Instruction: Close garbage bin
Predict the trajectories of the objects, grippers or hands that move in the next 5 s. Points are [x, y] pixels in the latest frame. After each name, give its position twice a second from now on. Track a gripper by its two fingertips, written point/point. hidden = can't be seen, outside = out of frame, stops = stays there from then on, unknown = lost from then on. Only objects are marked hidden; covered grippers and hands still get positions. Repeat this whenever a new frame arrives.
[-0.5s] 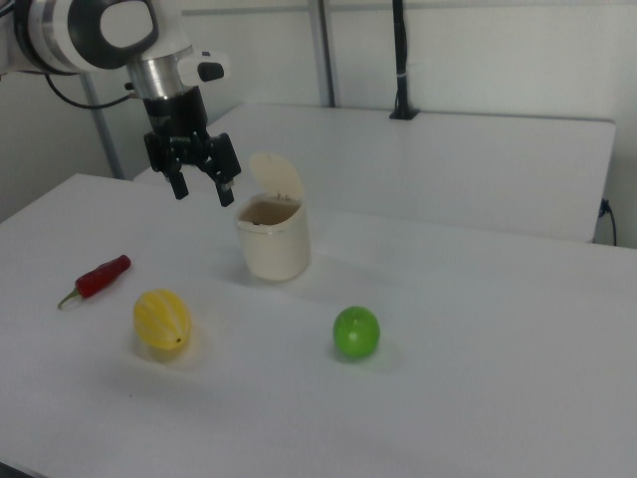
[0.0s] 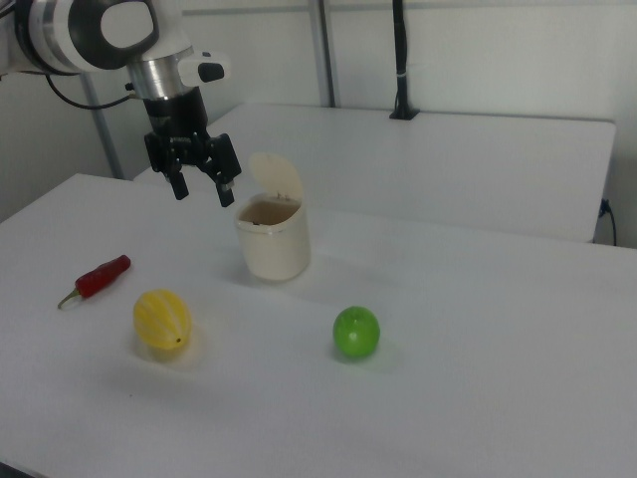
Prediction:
cream garbage bin lid: [276, 177] [276, 177] [276, 177] [276, 177] [276, 177] [276, 177] [276, 177] [276, 177] [275, 181] [270, 194] [269, 203]
gripper: [230, 204]/[188, 199] [230, 204]/[188, 199] [222, 212]/[202, 209] [214, 210]/[214, 210] [247, 178]/[246, 178] [274, 135]/[274, 135] [280, 124]/[280, 124] [278, 135]/[277, 135] [276, 157]/[275, 157] [266, 188]/[266, 188] [264, 209]/[264, 209]

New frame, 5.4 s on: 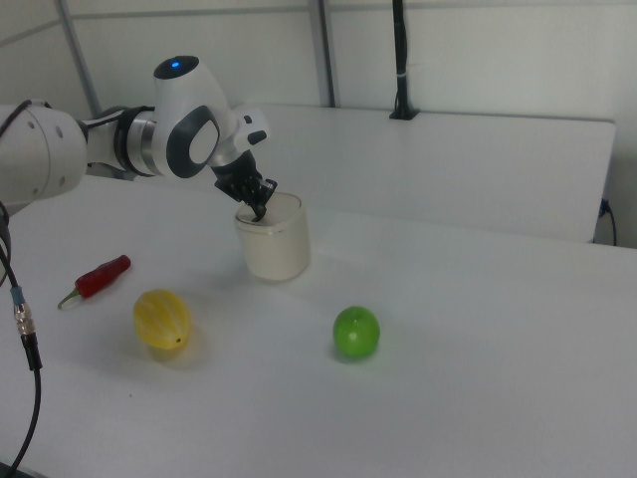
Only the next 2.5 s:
gripper: [265, 214]/[264, 214] [265, 216]/[265, 216] [261, 197]/[260, 197] [233, 180]/[233, 180] [210, 208]/[207, 207] [218, 220]/[184, 215]

